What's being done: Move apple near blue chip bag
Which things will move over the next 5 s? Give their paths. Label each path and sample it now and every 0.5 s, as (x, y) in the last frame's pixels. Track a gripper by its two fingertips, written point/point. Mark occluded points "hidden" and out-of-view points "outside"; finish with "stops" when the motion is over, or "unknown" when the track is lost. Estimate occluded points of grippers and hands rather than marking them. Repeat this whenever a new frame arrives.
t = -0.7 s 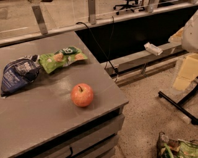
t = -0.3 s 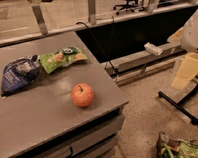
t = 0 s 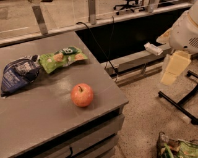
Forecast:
red apple: (82, 95) (82, 95) (82, 95) (82, 95) (82, 95) (82, 96) (82, 97) (82, 98) (78, 93) (70, 86) (60, 83)
robot gripper: (157, 41)/(162, 87) (122, 45)/(131, 86) (98, 50)/(110, 91) (84, 57)/(99, 101) (78, 69)/(97, 113) (77, 77)/(93, 112) (77, 85)/(89, 112) (76, 91)/(86, 111) (72, 86)/(81, 106) (64, 79)/(73, 98) (55, 76)/(62, 94)

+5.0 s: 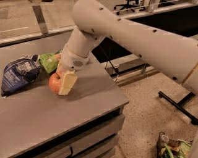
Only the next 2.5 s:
red apple: (60, 83) (57, 81) (55, 79) (52, 76) (51, 77) (51, 77)
robot gripper: (55, 76)/(62, 94) (53, 74)/(57, 92) (51, 72)/(54, 90) (48, 70)/(51, 88) (47, 70)/(50, 88) (47, 71)/(49, 89)

